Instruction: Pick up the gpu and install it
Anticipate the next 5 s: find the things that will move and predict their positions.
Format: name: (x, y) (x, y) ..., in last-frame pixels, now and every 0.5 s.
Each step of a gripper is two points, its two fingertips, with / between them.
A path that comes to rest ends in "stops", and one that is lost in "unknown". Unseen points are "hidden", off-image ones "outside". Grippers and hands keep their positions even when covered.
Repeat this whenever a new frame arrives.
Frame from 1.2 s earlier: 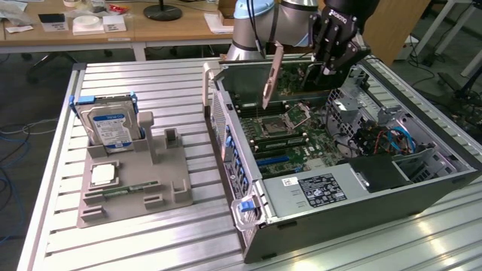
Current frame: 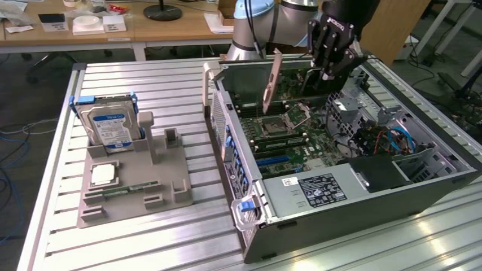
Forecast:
graphics card: (311, 80) (311, 82) (310, 84) (309, 84) (309, 85) (308, 86) (308, 86) (308, 87) (306, 90) (305, 93) (305, 96)
gripper: (313, 83)/(318, 89) (313, 85)/(318, 91) (312, 86)/(317, 92) (312, 87)/(316, 93) (312, 88)/(316, 93) (312, 89)/(316, 94) (311, 89)/(316, 95) (311, 89)/(316, 95) (310, 92)/(314, 98) (310, 95)/(314, 101) (309, 96)/(313, 102)

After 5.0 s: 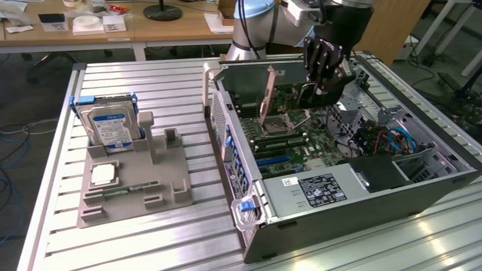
graphics card: (305, 96) (303, 99) (302, 101) (300, 104) (299, 107) (298, 110) (297, 114) (296, 116) (295, 118) stops
gripper: (309, 96)/(313, 102) (308, 99)/(312, 105) (307, 101)/(311, 107) (305, 104)/(309, 110) (304, 107)/(308, 113) (304, 109)/(308, 115) (303, 112)/(307, 118) (302, 115)/(305, 121) (301, 117)/(305, 123) stops

